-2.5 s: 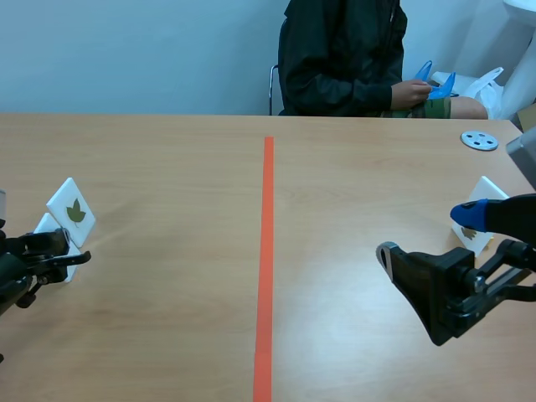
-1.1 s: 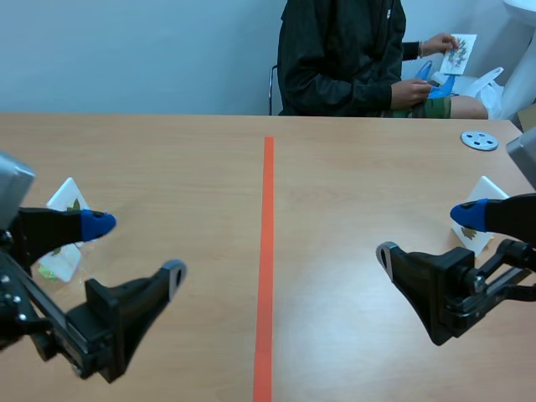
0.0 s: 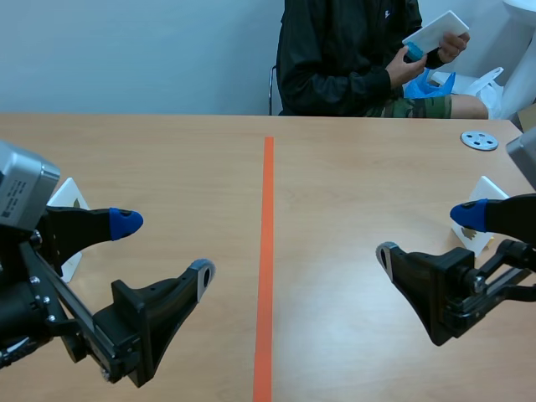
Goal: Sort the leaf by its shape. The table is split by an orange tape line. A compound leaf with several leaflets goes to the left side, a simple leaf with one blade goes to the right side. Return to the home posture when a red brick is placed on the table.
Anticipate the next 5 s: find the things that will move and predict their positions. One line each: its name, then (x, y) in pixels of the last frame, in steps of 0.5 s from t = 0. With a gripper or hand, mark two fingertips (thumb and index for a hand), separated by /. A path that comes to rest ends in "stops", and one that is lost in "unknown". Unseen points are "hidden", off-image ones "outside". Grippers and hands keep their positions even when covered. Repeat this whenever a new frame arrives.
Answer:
white card with branched leaf picture: (435, 35) (386, 59) (310, 150) (264, 241) (270, 258) stops
hand on the left: (407, 48)/(425, 59) (363, 80)/(380, 81) (303, 167)/(289, 165) (271, 240)/(229, 248) (328, 168)/(317, 168) (396, 91)/(406, 97) (421, 79)/(429, 91) (423, 83)/(429, 94) stops
hand on the right: (445, 37)/(468, 37) (454, 79)/(471, 87) (445, 94)/(461, 105) (448, 97)/(464, 110) (447, 96)/(462, 109) (438, 89)/(451, 106) (428, 87)/(437, 108) (424, 89)/(431, 110) stops
robot's right gripper: (385, 248)/(453, 215) (385, 248)/(453, 215) (385, 248)/(453, 215) (385, 248)/(453, 215) (386, 249)/(453, 216) (363, 245)/(429, 206) (324, 261)/(378, 224) (269, 291)/(314, 243) (245, 294)/(279, 250) (256, 280)/(271, 261) (263, 272)/(265, 268)

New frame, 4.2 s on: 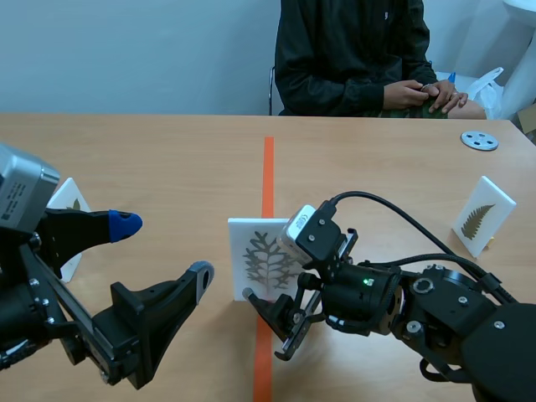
white card with branched leaf picture: (271, 259) (268, 263) (281, 251) (335, 209) (430, 203) (476, 216) (482, 221) (487, 226) (487, 229) (486, 232) (485, 234)
hand on the right: (423, 90)/(430, 111) (423, 90)/(430, 111) (423, 90)/(430, 111) (423, 90)/(430, 111) (426, 94)/(436, 104) outside outside outside outside (425, 76)/(433, 86) (422, 73)/(434, 85)
robot's right gripper: (249, 289)/(277, 253) (261, 274)/(267, 266) (263, 266)/(265, 263) (316, 220)/(319, 218) (413, 219)/(416, 218) (478, 217)/(482, 216) (478, 223)/(482, 222) (480, 231)/(484, 230) (478, 234)/(486, 234) (465, 230)/(499, 230) (472, 199)/(514, 195)

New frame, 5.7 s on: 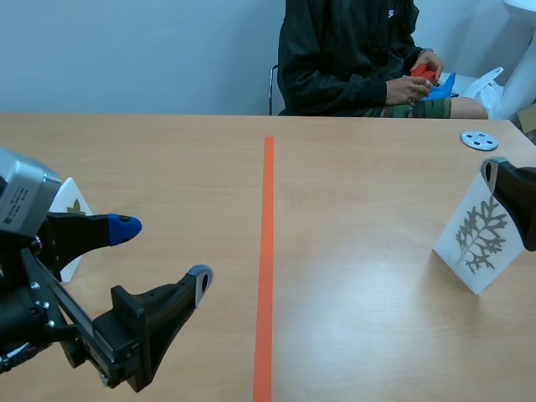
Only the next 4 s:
red and green brick stack: (421, 79) (420, 77) (419, 76) (422, 70) (370, 135) (318, 200) (265, 265) stops
hand on the left: (427, 81)/(430, 90) (425, 80)/(428, 90) (425, 80)/(427, 89) (415, 70)/(432, 80) (370, 128)/(364, 145) (325, 185)/(296, 210) (281, 243)/(229, 275) (339, 155)/(312, 177) (398, 67)/(395, 79)
hand on the right: (416, 67)/(435, 80) (415, 66)/(435, 82) (415, 65)/(435, 81) (423, 67)/(437, 82) (419, 79)/(434, 91) (416, 90)/(430, 100) (412, 102)/(426, 110) (411, 100)/(425, 107) (410, 99)/(423, 105)
robot's right gripper: (491, 161)/outside (385, 198)/(440, 158) (343, 243)/(406, 206) (336, 248)/(406, 213) stops

